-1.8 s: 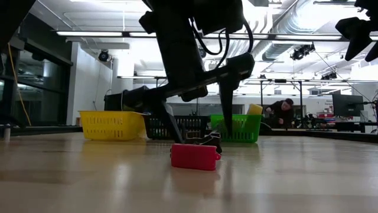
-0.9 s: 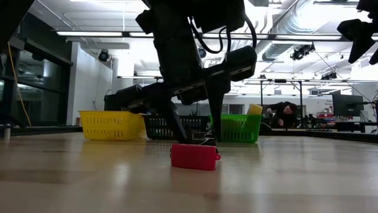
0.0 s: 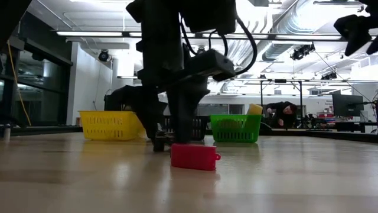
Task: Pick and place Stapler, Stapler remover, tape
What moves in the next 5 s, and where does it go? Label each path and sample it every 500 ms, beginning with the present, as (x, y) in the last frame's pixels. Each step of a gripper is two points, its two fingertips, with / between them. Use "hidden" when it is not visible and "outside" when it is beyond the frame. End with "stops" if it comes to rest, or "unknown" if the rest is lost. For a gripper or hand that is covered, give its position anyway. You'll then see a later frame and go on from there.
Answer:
black staple remover: (169, 141) (149, 115) (138, 100) (129, 103) (120, 112) (114, 120) (108, 130) (107, 131) stops
robot's left gripper: (159, 153)/(179, 153) (139, 138)/(154, 141) (131, 88)/(140, 93) (127, 100)/(132, 107) (118, 106)/(121, 112) (114, 109)/(112, 113) (105, 114)/(96, 114) (108, 113)/(98, 112) (118, 103)/(103, 101) (121, 77)/(106, 77) (134, 67)/(113, 67)
robot's right gripper: (371, 55)/(350, 57) (358, 43)/(338, 45) (353, 39)/(334, 41) (336, 35)/(321, 35) (327, 37)/(316, 34) (327, 35)/(317, 36) (330, 31)/(321, 37) (330, 31)/(322, 38) (331, 31)/(323, 39) (336, 30)/(326, 39) (335, 31)/(325, 40)

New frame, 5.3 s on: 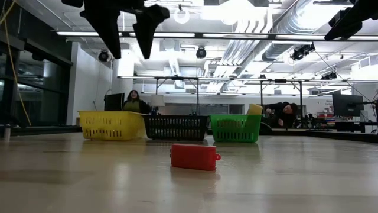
small red stapler: (194, 157) (194, 157) (194, 157) (194, 157) (194, 157) (194, 157) (194, 157) (194, 157) (193, 156) (187, 154) (185, 154)
robot's left gripper: (146, 59)/(120, 59) (147, 58)/(121, 61) (140, 87)/(109, 92) (121, 71)/(89, 75) (91, 59)/(47, 63) (79, 47)/(28, 51) (79, 47)/(27, 51) (79, 47)/(27, 51) (78, 48)/(27, 53) (75, 51)/(21, 55) (75, 51)/(21, 56)
robot's right gripper: (337, 30)/(327, 40) (327, 31)/(316, 40) (313, 37)/(302, 44) (297, 38)/(289, 43) (278, 55)/(272, 64) (271, 124)/(264, 123) (283, 172)/(271, 161) (229, 180)/(232, 162) (208, 168)/(219, 158) (183, 163)/(198, 155) (186, 162)/(194, 158)

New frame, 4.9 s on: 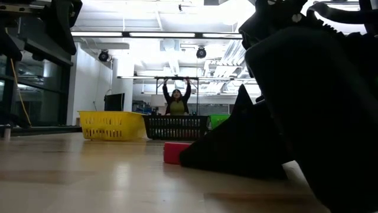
small red stapler: (185, 154) (178, 139) (175, 116) (181, 106) (187, 109) (187, 128) (187, 132) stops
robot's left gripper: (75, 51)/(21, 56) (75, 51)/(21, 56) (73, 52)/(17, 56) (74, 51)/(19, 54) (78, 50)/(27, 54) (87, 45)/(45, 51) (88, 45)/(47, 51) (112, 24)/(93, 30) (118, 31)/(102, 33) (100, 39)/(87, 42) (100, 50)/(88, 55)
robot's right gripper: (186, 162)/(194, 157) (186, 157)/(190, 155) (168, 81)/(171, 81) (183, 89)/(183, 88) (191, 109)/(191, 109) (189, 108)/(190, 108) (193, 95)/(194, 97) (238, 58)/(237, 61) (276, 47)/(273, 54) (280, 36)/(274, 44) (285, 52)/(280, 59)

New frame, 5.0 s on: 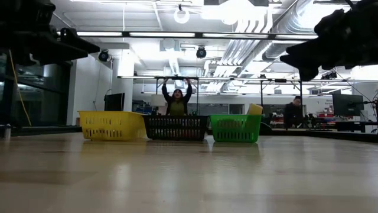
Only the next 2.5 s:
robot's left gripper: (100, 50)/(88, 55) (100, 53)/(91, 60) (100, 58)/(96, 66) (103, 62)/(96, 67) (101, 50)/(84, 55) (101, 53)/(85, 57)
robot's right gripper: (285, 51)/(279, 58) (289, 58)/(285, 64) (291, 58)/(288, 63) stops

